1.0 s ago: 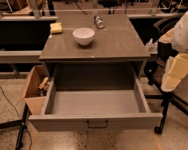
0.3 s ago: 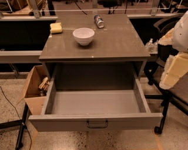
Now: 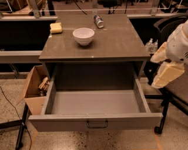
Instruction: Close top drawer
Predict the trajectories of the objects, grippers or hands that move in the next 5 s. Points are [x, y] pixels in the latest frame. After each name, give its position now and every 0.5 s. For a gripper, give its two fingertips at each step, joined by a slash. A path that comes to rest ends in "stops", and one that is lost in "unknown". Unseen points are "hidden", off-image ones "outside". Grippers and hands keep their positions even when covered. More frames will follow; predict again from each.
gray drawer with black handle: [95, 96] [95, 96] [95, 96] [95, 96] [95, 96] [95, 95] [95, 93] [95, 90] [95, 83] [95, 76] [94, 70]
robot gripper with yellow fingers: [151, 60]/[154, 86] [142, 83]/[143, 91] [137, 101]/[139, 104] [133, 116]/[134, 119] [130, 123]/[131, 127] [131, 120]/[132, 124] [133, 118]/[134, 121] [132, 112]/[133, 115] [129, 100]/[129, 103] [123, 90]/[124, 93] [118, 82]/[118, 85]

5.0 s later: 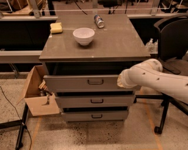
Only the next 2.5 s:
robot gripper with yellow fingers: [118, 82]/[118, 85] [116, 78]/[117, 81] [116, 77]/[117, 79] [116, 77]/[117, 79] [122, 74]/[123, 77] [133, 72]/[134, 74]

